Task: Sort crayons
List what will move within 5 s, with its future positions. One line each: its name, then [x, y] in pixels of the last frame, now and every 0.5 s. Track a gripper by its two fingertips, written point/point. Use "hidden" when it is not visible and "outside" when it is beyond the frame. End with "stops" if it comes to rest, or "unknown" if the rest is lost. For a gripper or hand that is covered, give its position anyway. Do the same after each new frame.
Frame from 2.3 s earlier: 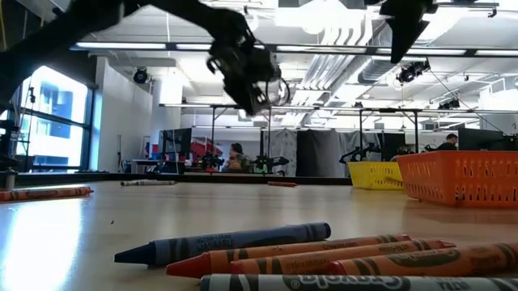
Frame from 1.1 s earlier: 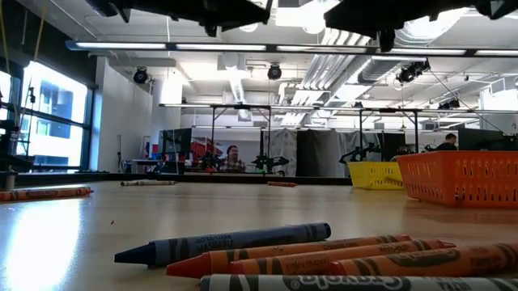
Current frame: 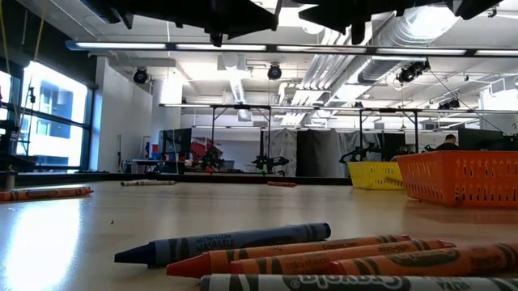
grey crayon: [278, 8] [292, 8] [299, 8] [299, 9] [335, 45] hidden hidden hidden hidden hidden hidden
robot's left gripper: [278, 22]/[278, 22] [294, 21]/[294, 21] [302, 18]/[302, 18] [301, 19]/[302, 17] [299, 33]/[304, 27] [298, 39]/[302, 34] [294, 48]/[299, 43] [296, 39]/[301, 33] stops
robot's right gripper: outside/[298, 14] outside/[296, 14] outside/[295, 9] [294, 4]/[294, 5] [329, 47]/[329, 47] [432, 85]/[432, 85] outside outside outside outside outside

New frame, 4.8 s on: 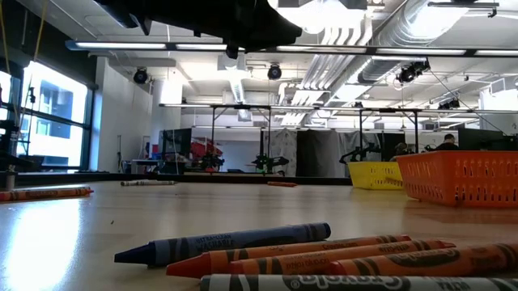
robot's left gripper: [297, 38]/[301, 33] [297, 38]/[301, 33] [297, 38]/[301, 33] [290, 59]/[295, 55] [273, 88]/[277, 87] [270, 91]/[275, 90] [254, 99]/[259, 100] [238, 97]/[243, 99] [236, 99]/[241, 102] [228, 106]/[233, 110] [227, 107]/[231, 111]
robot's right gripper: outside outside outside outside outside [409, 99]/[413, 100] [306, 110]/[311, 112] [287, 152]/[292, 153] [275, 161]/[280, 161] [278, 172]/[282, 172] [281, 175]/[285, 176]

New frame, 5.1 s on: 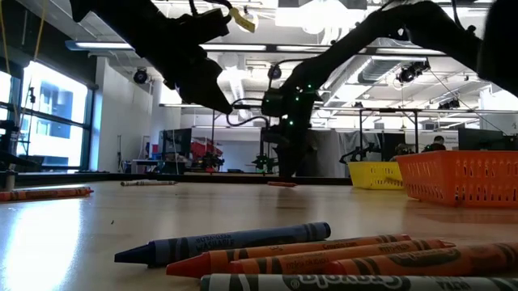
orange crayon: [282, 184] [287, 184] [300, 176] [327, 139] [359, 86] [415, 55] [448, 29] [419, 33] [418, 33] [403, 74] [406, 107]
robot's left gripper: [227, 107]/[231, 111] [227, 108]/[231, 112] [226, 108]/[230, 112] [219, 114]/[223, 118] [218, 115]/[222, 119] [224, 110]/[230, 112] [243, 89]/[250, 90] [232, 54]/[239, 58] [213, 31]/[220, 35] [211, 39]/[218, 44] [216, 52]/[222, 56]
robot's right gripper: [282, 178]/[286, 179] [285, 186]/[289, 187] [294, 186]/[295, 186] [312, 124]/[312, 124] [348, 77]/[348, 77] [409, 63]/[409, 63] [441, 28]/[441, 29] [416, 29]/[416, 29] [415, 29]/[415, 30] [396, 69]/[397, 69] [406, 108]/[406, 108]

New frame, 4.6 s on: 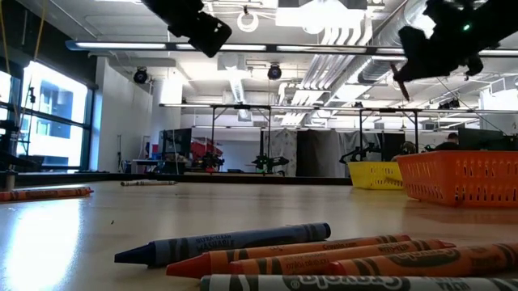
orange crayon: [400, 82] [407, 113] [394, 142] [385, 162] [383, 172] [383, 181] stops
robot's left gripper: [211, 42]/[217, 47] [217, 53]/[223, 58] [214, 60]/[220, 65] [214, 60]/[219, 65] [212, 61]/[218, 65] [186, 114]/[190, 118] [169, 146]/[171, 148] [164, 168]/[166, 171] [166, 174]/[168, 175] [166, 174]/[168, 176] [158, 177]/[160, 178]
robot's right gripper: [397, 78]/[397, 78] [406, 113]/[406, 113] [388, 143]/[388, 143] [381, 154]/[382, 154] [372, 157]/[381, 156] [335, 100]/[340, 104] [322, 53]/[324, 61] stops

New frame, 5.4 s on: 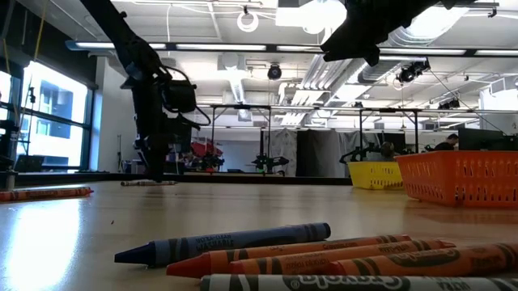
white crayon: [156, 183] [158, 184] [165, 183] [203, 165] [267, 105] [295, 71] [300, 61] [306, 51] [310, 45] [311, 44] [324, 71]
robot's left gripper: [157, 183]/[159, 183] [153, 188]/[155, 189] [158, 185]/[158, 185] [201, 172]/[201, 172] [278, 103]/[278, 103] [296, 71]/[296, 71] [302, 62]/[302, 62] [311, 49]/[311, 49] [312, 47]/[312, 47] [313, 46]/[314, 45] [310, 52]/[314, 49]
robot's right gripper: [322, 51]/[324, 59] [322, 52]/[325, 60] [322, 52]/[325, 60] [330, 70]/[333, 77] [333, 87]/[338, 90] [317, 77]/[322, 82] [311, 45]/[314, 53] [311, 33]/[314, 42] [311, 25]/[313, 34] [312, 29]/[312, 29] [317, 57]/[317, 57]

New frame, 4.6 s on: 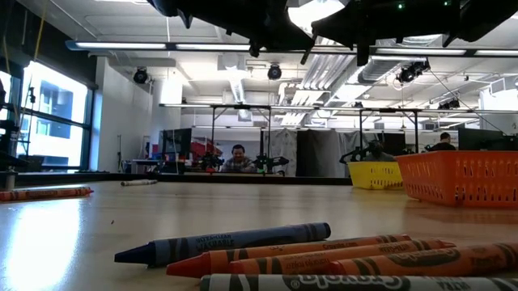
white crayon: [311, 44] [328, 78] [390, 16] hidden hidden hidden hidden hidden hidden hidden hidden
robot's left gripper: [313, 46]/[314, 45] [308, 58]/[312, 56] [289, 86]/[293, 85] [281, 94]/[286, 92] [289, 84]/[293, 82] [284, 85]/[288, 85] [284, 85]/[288, 85] [246, 113]/[248, 115] [157, 147]/[157, 153] [136, 158]/[138, 164] [140, 156]/[144, 160]
robot's right gripper: [312, 29]/[312, 29] [322, 66]/[322, 66] [397, 14]/[397, 15] outside outside outside outside outside [359, 124]/[363, 126] [320, 128]/[322, 130] [319, 130]/[321, 132]

